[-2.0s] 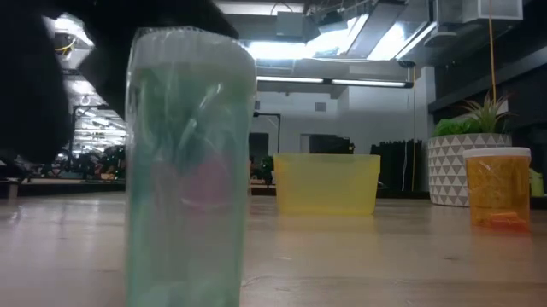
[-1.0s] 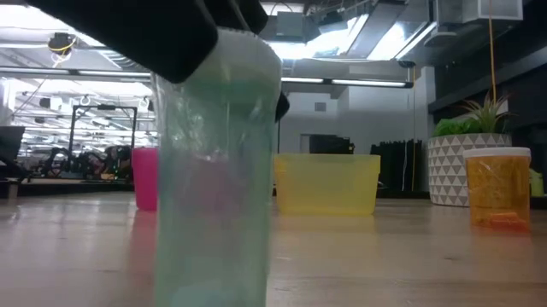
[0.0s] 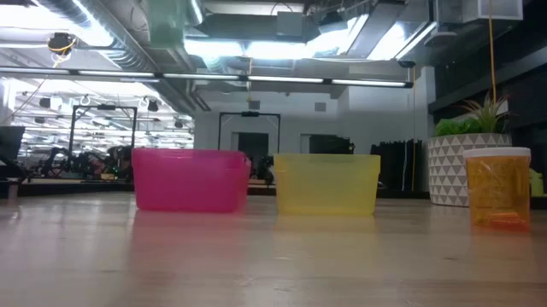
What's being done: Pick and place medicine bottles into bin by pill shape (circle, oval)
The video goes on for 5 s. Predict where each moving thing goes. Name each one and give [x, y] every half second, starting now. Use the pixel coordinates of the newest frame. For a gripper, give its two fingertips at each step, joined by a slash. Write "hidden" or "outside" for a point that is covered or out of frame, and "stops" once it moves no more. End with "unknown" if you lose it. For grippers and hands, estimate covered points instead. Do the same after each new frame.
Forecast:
green translucent pill bottle: [167, 4] [174, 71] [193, 136] hidden hidden hidden hidden hidden hidden hidden hidden
robot's left gripper: outside [181, 57]/[175, 53] [199, 120]/[196, 118] [202, 156]/[199, 157] [202, 163]/[199, 163] [205, 160]/[201, 160] [223, 121]/[218, 121] [230, 68]/[224, 61] [224, 58]/[216, 48] stops

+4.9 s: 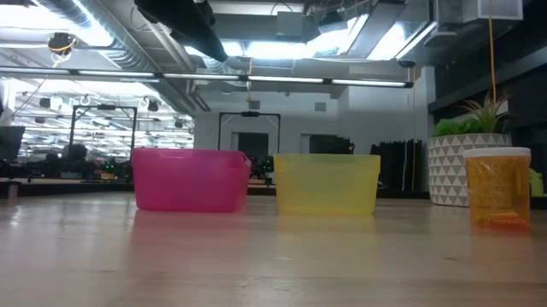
pale yellow pill bottle: hidden hidden hidden hidden hidden hidden hidden [521, 5] [471, 49] [389, 122] [323, 180]
robot's right gripper: outside outside outside outside outside outside outside outside [388, 29]/[386, 48] [334, 171]/[337, 173] [320, 173]/[324, 174]

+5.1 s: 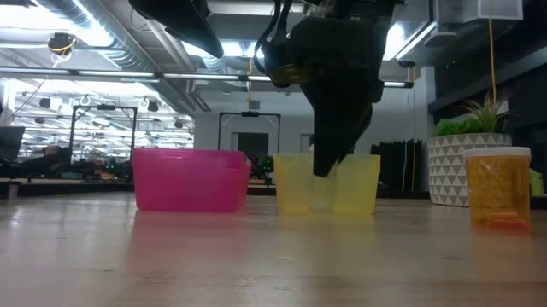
robot's right gripper: [319, 173]/[324, 174] [307, 160]/[314, 164] [390, 80]/[389, 80] outside outside outside outside outside outside outside outside

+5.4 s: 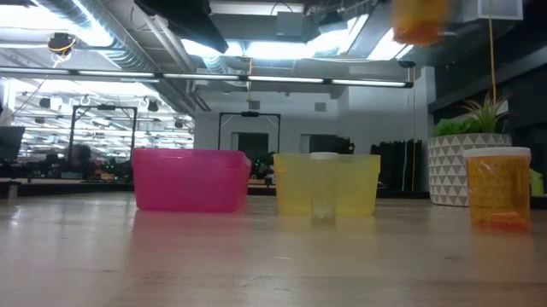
small orange pill bottle: [420, 9] [345, 101] [319, 159] hidden hidden hidden hidden hidden hidden hidden hidden
robot's left gripper: [226, 49]/[219, 40] [217, 41]/[208, 30] [206, 26]/[193, 14] [206, 26]/[194, 14] [207, 24]/[195, 12] [231, 35]/[224, 20] [295, 129]/[294, 125] [298, 138]/[294, 130] [315, 158]/[317, 155] [325, 167]/[329, 166] [331, 160]/[336, 157]
robot's right gripper: outside [338, 95]/[348, 89] [300, 158]/[309, 155] [297, 172]/[309, 169] [309, 146]/[322, 144] [393, 70]/[400, 74] [503, 11]/[498, 26] outside/[523, 15] outside/[518, 16] stops

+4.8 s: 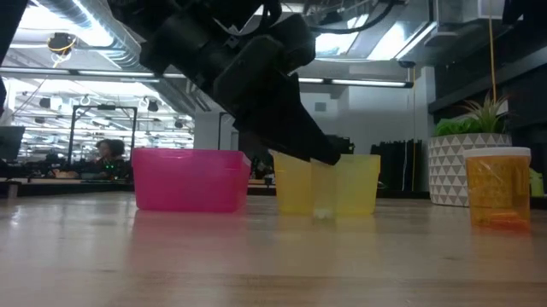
pale yellow pill bottle: [324, 186] [323, 176] [303, 117] [231, 47] hidden hidden hidden hidden hidden hidden hidden
robot's left gripper: [331, 160]/[336, 157] [331, 159]/[335, 158] [314, 93]/[316, 88] [227, 30]/[223, 24] [219, 89]/[218, 87] [220, 127]/[220, 127] [224, 152]/[224, 153] [225, 151]/[226, 152] [223, 154]/[224, 155] [223, 154]/[224, 155] [236, 104]/[237, 101]

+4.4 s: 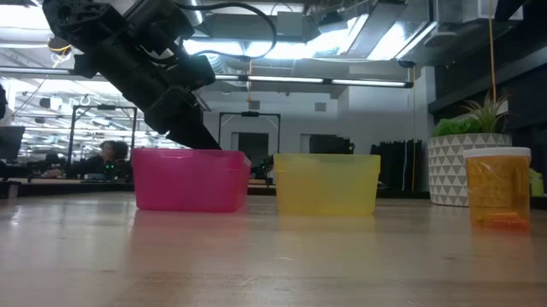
robot's left gripper: [223, 154]/[224, 155] [236, 118]/[237, 118] [199, 59]/[196, 52] [166, 80]/[161, 73] [152, 103]/[148, 99] stops
robot's right gripper: outside/[507, 14] outside/[510, 13] outside/[509, 13] outside/[506, 12] outside/[505, 11] outside/[505, 11] outside/[496, 10] outside outside outside outside

